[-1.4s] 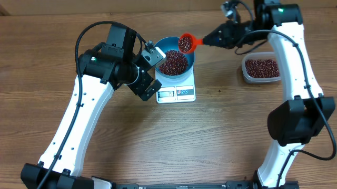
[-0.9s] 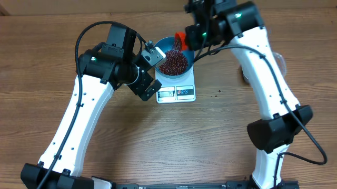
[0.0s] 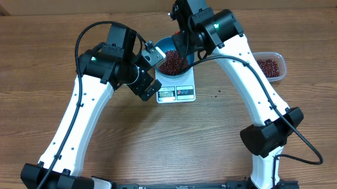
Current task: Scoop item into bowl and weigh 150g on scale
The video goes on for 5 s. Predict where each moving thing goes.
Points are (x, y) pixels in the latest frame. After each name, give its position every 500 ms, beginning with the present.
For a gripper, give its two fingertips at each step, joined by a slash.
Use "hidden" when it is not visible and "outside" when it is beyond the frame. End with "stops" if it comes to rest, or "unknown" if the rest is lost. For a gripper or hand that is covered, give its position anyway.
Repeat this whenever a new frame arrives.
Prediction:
red measuring scoop: (180, 38) (183, 38) (187, 39) (206, 35) (266, 44) (270, 62) (265, 67) (261, 68) (258, 66) (258, 63) (259, 59)
robot's right gripper: (184, 43)/(184, 43) (183, 43)/(183, 43) (183, 44)/(183, 44) (213, 36)/(213, 36) (281, 42)/(281, 42) (274, 61)/(274, 61) (269, 65)/(269, 65) (260, 66)/(260, 66) (262, 64)/(262, 64) (281, 64)/(281, 64) (275, 61)/(275, 61)

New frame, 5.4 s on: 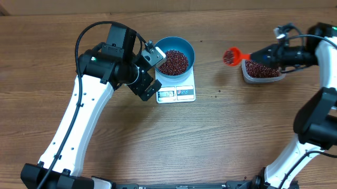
red measuring scoop: (236, 57) (202, 47) (186, 49) hidden hidden hidden hidden hidden hidden (269, 41) (271, 51)
robot's right gripper: (250, 57)/(250, 57) (215, 46)/(215, 46) (192, 48)/(192, 48) (187, 46)/(187, 46) (187, 46)/(187, 46) (184, 48)/(184, 48) (185, 48)/(185, 48) (183, 49)/(183, 49) (189, 45)/(189, 45) (252, 37)/(252, 37) (288, 53)/(288, 53)

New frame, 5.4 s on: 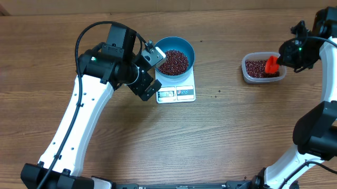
red measuring scoop: (274, 64) (269, 69) (259, 67) (262, 66) (266, 64) (263, 60) (246, 55) (218, 52) (189, 50) (180, 47) (178, 42)
robot's right gripper: (278, 62)/(278, 62) (273, 66)/(273, 66) (259, 66)/(259, 66) (261, 68)/(261, 68) (275, 65)/(275, 65) (277, 63)/(277, 63) (258, 60)/(258, 60) (227, 46)/(227, 46) (195, 47)/(195, 47) (186, 48)/(186, 48) (184, 47)/(184, 47)

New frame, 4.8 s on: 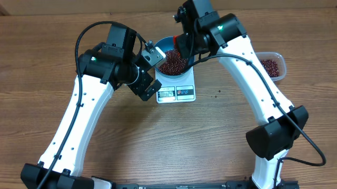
red measuring scoop: (178, 43) (179, 41) (178, 40) (219, 38) (260, 35) (269, 46) (270, 59) (266, 64) (261, 66) (256, 67) (262, 67)
robot's right gripper: (183, 47)/(184, 47) (183, 45)/(183, 45) (182, 45)/(182, 45) (204, 39)/(204, 39) (269, 36)/(269, 36) (279, 54)/(279, 54) (275, 62)/(275, 62) (271, 64)/(271, 64) (262, 68)/(262, 68) (258, 67)/(258, 67) (269, 66)/(269, 66)

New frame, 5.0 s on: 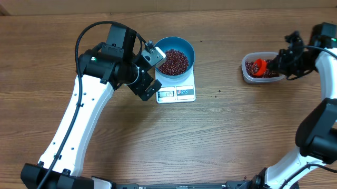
red measuring scoop: (262, 67) (261, 62) (241, 57) (219, 51) (192, 44) (183, 47) (182, 43) (181, 43) (178, 45) stops
robot's right gripper: (269, 66)/(269, 66) (271, 63)/(271, 63) (265, 58)/(265, 58) (231, 51)/(231, 51) (198, 46)/(198, 46) (189, 49)/(189, 49) (187, 47)/(187, 47) (187, 47)/(187, 47) (183, 49)/(183, 49) stops

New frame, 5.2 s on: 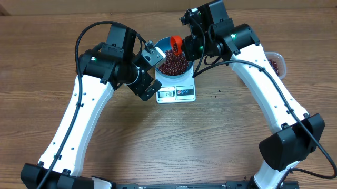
red measuring scoop: (178, 44) (178, 42) (179, 40) (180, 38) (180, 38) (181, 38) (177, 43) (186, 40) (202, 36) (263, 46) (273, 64)
robot's right gripper: (184, 48)/(184, 48) (185, 44)/(185, 44) (185, 43)/(185, 43) (186, 43)/(186, 43) (186, 43)/(186, 43) (187, 43)/(187, 43) (185, 46)/(185, 46) (196, 42)/(196, 42) (220, 38)/(220, 38) (274, 50)/(274, 50) (273, 59)/(273, 59)

